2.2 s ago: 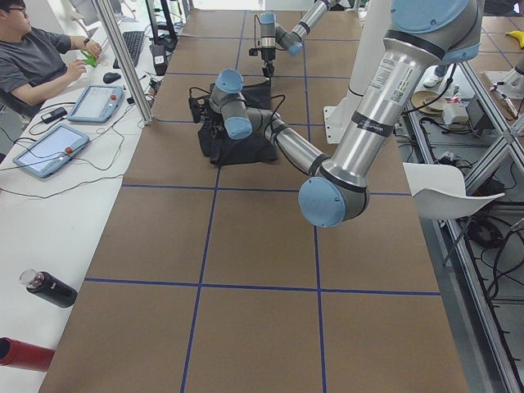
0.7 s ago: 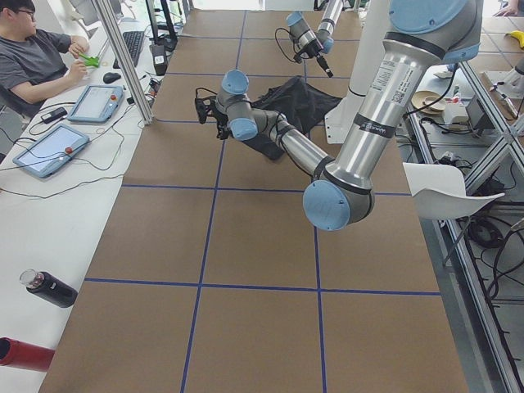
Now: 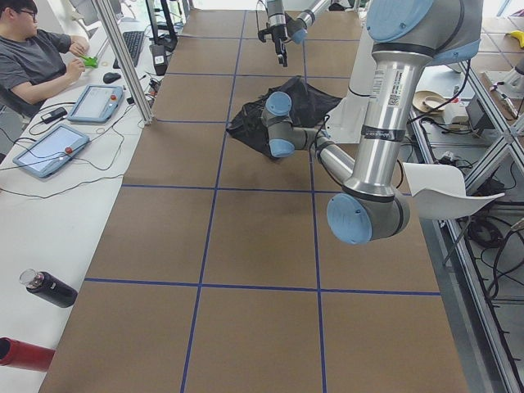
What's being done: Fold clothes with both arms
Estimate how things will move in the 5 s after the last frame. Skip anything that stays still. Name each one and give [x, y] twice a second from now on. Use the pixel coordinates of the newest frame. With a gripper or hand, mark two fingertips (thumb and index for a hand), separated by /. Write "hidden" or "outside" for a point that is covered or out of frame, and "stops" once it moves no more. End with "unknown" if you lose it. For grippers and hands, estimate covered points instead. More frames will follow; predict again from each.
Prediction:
black garment: [283, 116] [283, 116] [283, 116] [283, 116] [283, 116] [282, 116] [276, 116] [265, 118] [254, 121] [246, 123] [245, 124]
hand on the left: [80, 60]/[85, 65] [77, 52]/[85, 58] [75, 44]/[84, 51] [74, 44]/[84, 50] [74, 44]/[84, 50] [73, 43]/[83, 50] [71, 44]/[80, 49] [68, 44]/[72, 49] [73, 45]/[79, 51] [76, 46]/[84, 52] [76, 46]/[84, 52]
robot's left gripper: [265, 142]/[259, 123] [275, 157]/[268, 139] [275, 161]/[268, 143] [276, 158]/[270, 141] [275, 155]/[271, 146] [273, 148]/[273, 147] [252, 147]/[252, 146] [218, 143]/[218, 143] [199, 136]/[199, 135] [188, 130]/[188, 129] [185, 132]/[185, 129]
robot's right gripper: [283, 64]/[287, 67] [279, 64]/[282, 67] [278, 65]/[282, 68] [277, 64]/[281, 68] [276, 64]/[280, 68] [276, 65]/[280, 68] [276, 64]/[280, 67] [276, 63]/[280, 67] [275, 62]/[278, 65] [272, 59]/[276, 63] [271, 57]/[275, 62]

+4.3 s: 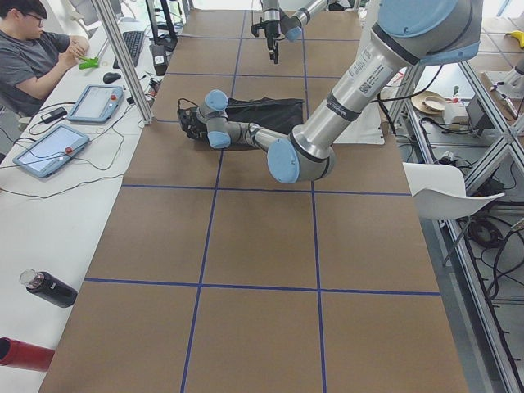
robot's left gripper: [191, 131]/[191, 130] [186, 131]/[185, 130] [182, 132]/[180, 119] [183, 146]/[183, 126] [187, 161]/[188, 139] [192, 166]/[192, 144] stops
robot's right gripper: [273, 60]/[276, 64] [272, 57]/[275, 62] [268, 62]/[271, 66] [265, 77]/[264, 76] [268, 92]/[266, 86] [281, 105]/[277, 95] [289, 106]/[284, 94] [292, 108]/[287, 95] [293, 108]/[287, 95] [291, 106]/[285, 94] [286, 102]/[281, 90]

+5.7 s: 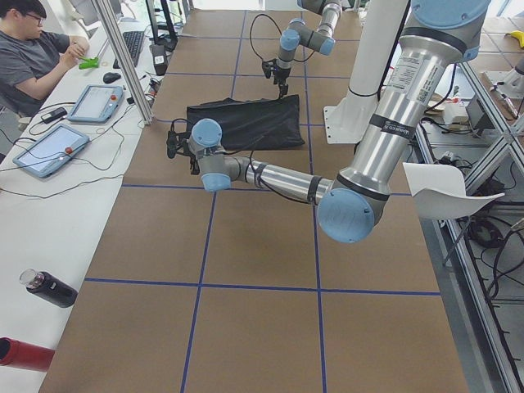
robot's right gripper: [281, 97]/[276, 85] [283, 101]/[277, 89] [283, 102]/[277, 90] [279, 100]/[274, 88] [276, 95]/[271, 83] [272, 92]/[267, 80] [266, 102]/[260, 89] [267, 104]/[261, 92] [267, 105]/[261, 93] [263, 101]/[257, 89] [261, 98]/[255, 86]

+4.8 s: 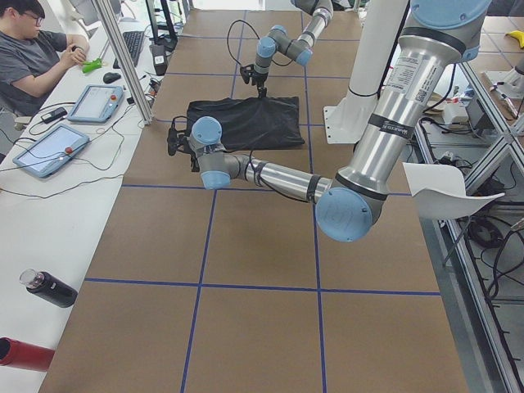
green handheld tool: [92, 65] [92, 65] [92, 65] [91, 64] [91, 64] [87, 62] [84, 60] stops
hand on the left: [76, 47]/[85, 54] [76, 47]/[85, 54] [76, 47]/[85, 54] [76, 47]/[85, 54] [76, 47]/[85, 55] [77, 56]/[84, 62] [78, 66]/[83, 70] [78, 70]/[82, 74] stops
hand on the right: [80, 51]/[84, 55] [80, 51]/[84, 55] [80, 51]/[84, 55] [80, 51]/[84, 55] [80, 51]/[84, 55] [81, 52]/[86, 57] [82, 53]/[88, 60] [83, 55]/[90, 62] stops
robot's left gripper: [194, 165]/[195, 143] [194, 165]/[195, 142] [194, 167]/[195, 144] [194, 168]/[195, 145] [194, 168]/[195, 145] [194, 167]/[195, 145] [194, 166]/[194, 143] [194, 164]/[195, 142] [193, 160]/[195, 137] [192, 156]/[195, 133] [192, 153]/[195, 131]
robot's right gripper: [261, 99]/[255, 86] [259, 96]/[254, 84] [249, 96]/[244, 85] [239, 106]/[234, 94] [238, 107]/[232, 94] [237, 104]/[232, 91] [233, 92]/[227, 80] [226, 89]/[220, 78] [221, 96]/[215, 85] [221, 105]/[215, 94] [222, 109]/[216, 97]

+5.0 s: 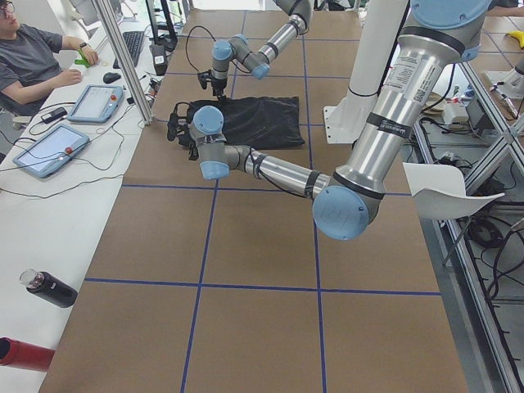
robot's left gripper: [192, 153]/[195, 131] [191, 152]/[195, 129] [192, 151]/[195, 128] [198, 146]/[200, 123] [234, 133]/[232, 111] [267, 130]/[261, 110] [290, 139]/[284, 120] [298, 144]/[292, 126] [302, 144]/[296, 126] stops
robot's right gripper: [222, 108]/[216, 97] [221, 104]/[216, 93] [220, 102]/[215, 90] [220, 97]/[216, 87] [238, 84]/[234, 77] [253, 73]/[252, 68] [263, 72]/[263, 68] stops

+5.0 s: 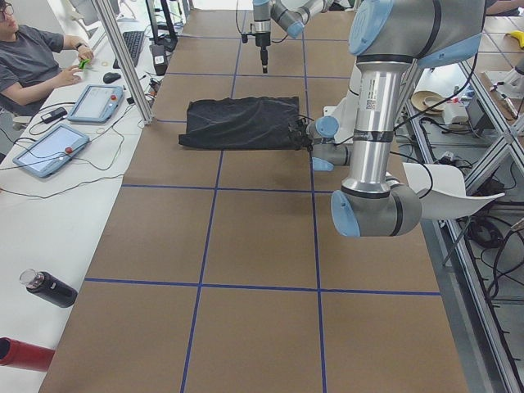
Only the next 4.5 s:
green handheld tool: [84, 63] [83, 64] [83, 65] [82, 65] [78, 62] [75, 59] stops
robot's left gripper: [304, 145]/[298, 128] [303, 143]/[298, 130] [301, 144]/[297, 133] [297, 137]/[297, 136] [295, 135]/[295, 134] stops
robot's right gripper: [266, 73]/[266, 69] [266, 74]/[266, 69] [266, 74]/[266, 69] [267, 75]/[267, 70] [277, 92]/[278, 86] [286, 101]/[287, 91] [291, 103]/[292, 93] [293, 104]/[294, 93] [297, 106]/[298, 95] [298, 106]/[298, 95]

